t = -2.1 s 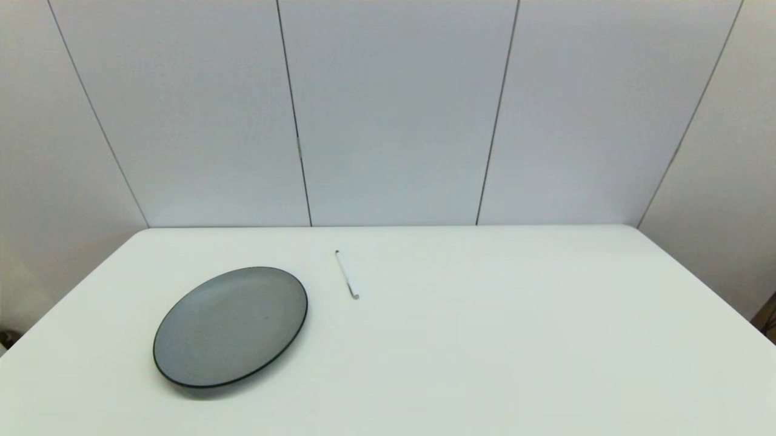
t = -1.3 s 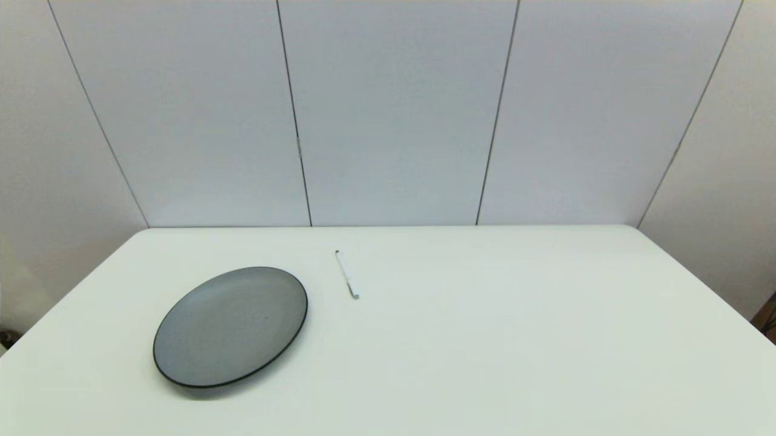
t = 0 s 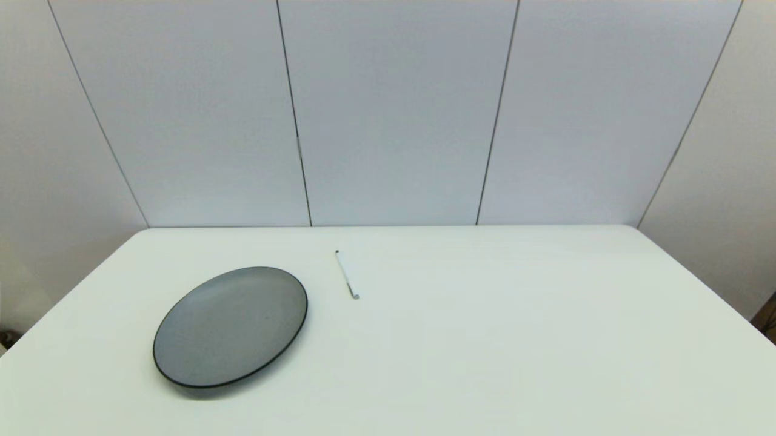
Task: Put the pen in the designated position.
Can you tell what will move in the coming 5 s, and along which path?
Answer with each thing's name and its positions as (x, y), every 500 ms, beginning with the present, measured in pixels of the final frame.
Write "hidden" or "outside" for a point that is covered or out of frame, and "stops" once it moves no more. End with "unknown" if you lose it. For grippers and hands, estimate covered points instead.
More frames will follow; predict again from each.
robot's left gripper: outside outside outside (9, 216) (146, 152) (293, 146) (355, 164) (354, 197) (355, 228) (327, 236) (344, 244)

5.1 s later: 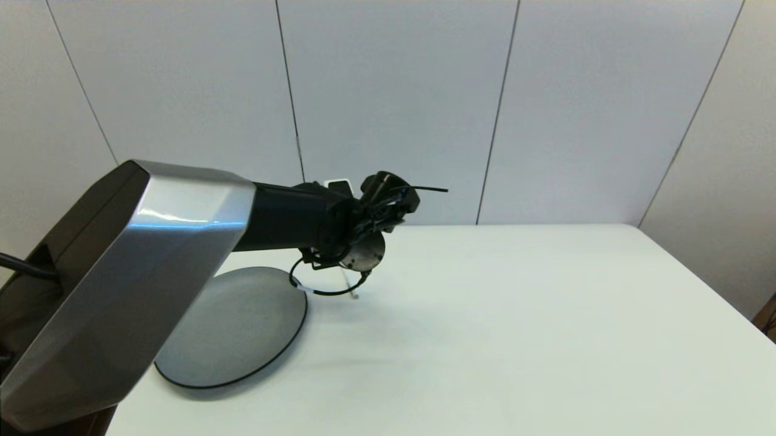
robot's left gripper: (344, 246) (344, 259) (351, 270) (349, 271) (349, 274) (349, 277) (349, 279) (349, 279) (349, 279) (344, 262) (303, 218)

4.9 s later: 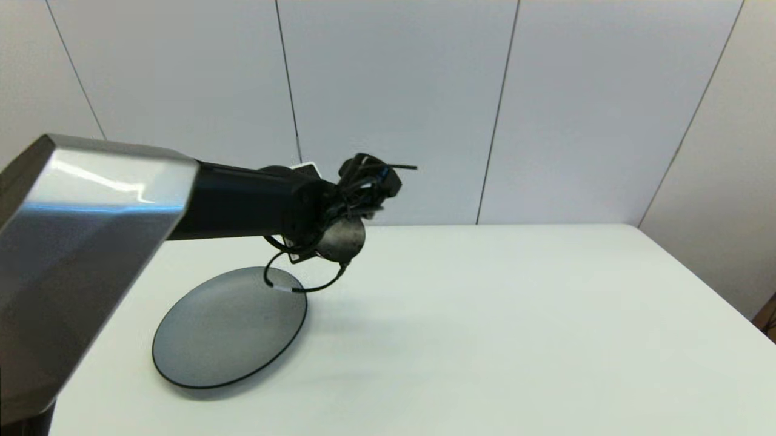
white pen: hidden hidden (148, 145) (90, 137) (73, 161) (87, 222) (87, 298) (89, 318) (85, 322) (91, 326) (104, 334)
robot's left gripper: (320, 232) (240, 182) (145, 150) (84, 129) (70, 162) (78, 223) (80, 296) (86, 318) (83, 323) (84, 325) (101, 339)

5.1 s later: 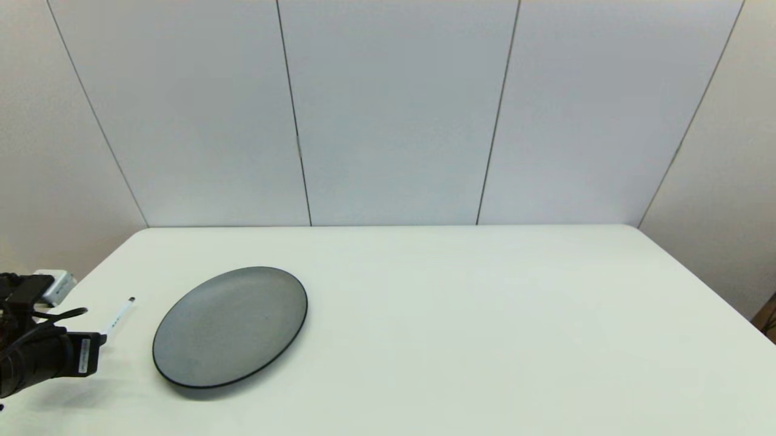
robot's left gripper: (102, 339) (105, 343) (107, 345) (101, 319) (62, 222) outside (13, 43) (7, 110) outside outside outside

